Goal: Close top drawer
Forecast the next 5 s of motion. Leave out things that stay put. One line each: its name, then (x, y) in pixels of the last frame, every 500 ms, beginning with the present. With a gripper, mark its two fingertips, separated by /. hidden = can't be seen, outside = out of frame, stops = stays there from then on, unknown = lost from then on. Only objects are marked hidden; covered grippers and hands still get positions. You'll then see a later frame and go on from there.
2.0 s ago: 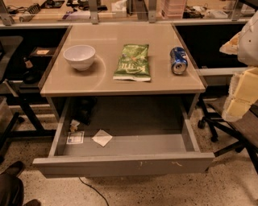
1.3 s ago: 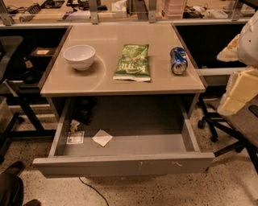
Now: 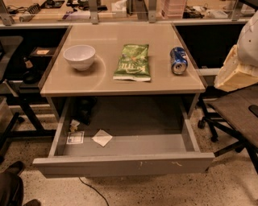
robot gripper with yellow fingers: (216, 82)/(216, 86) (218, 87)/(218, 91) (225, 115)/(225, 119) (228, 145)/(228, 149) (223, 165)/(223, 170) (209, 182)/(209, 187) (188, 193)/(188, 198) (178, 187)/(177, 191) (177, 187)/(176, 191) (173, 175)/(172, 179) (170, 167)/(169, 171)

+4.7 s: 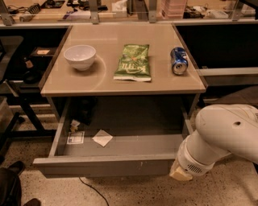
grey top drawer: (124, 133) (124, 132) (124, 130) (124, 129) (124, 128) (124, 120) (124, 117) stops
robot gripper with yellow fingers: (172, 169)/(171, 173) (169, 166)/(168, 170) (169, 164)/(167, 174) (170, 161)/(167, 180) (170, 159)/(166, 187) (172, 147)/(167, 194) (172, 150)/(166, 188) (169, 161)/(166, 176) (167, 162)/(165, 167) (163, 154)/(162, 158) (160, 146)/(159, 150)

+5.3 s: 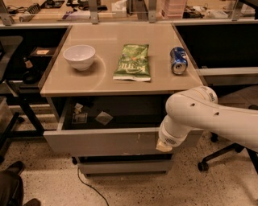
grey top drawer: (123, 113) (123, 113) (123, 113) (123, 102) stops
robot gripper with yellow fingers: (158, 144)/(157, 148) (158, 144)/(157, 148) (160, 137)/(156, 157) (162, 124)/(156, 169) (161, 129)/(156, 165) (159, 138)/(156, 154) (157, 141)/(156, 145) (154, 135)/(153, 139) (154, 128)/(153, 132) (153, 128)/(153, 132) (154, 125)/(152, 137)

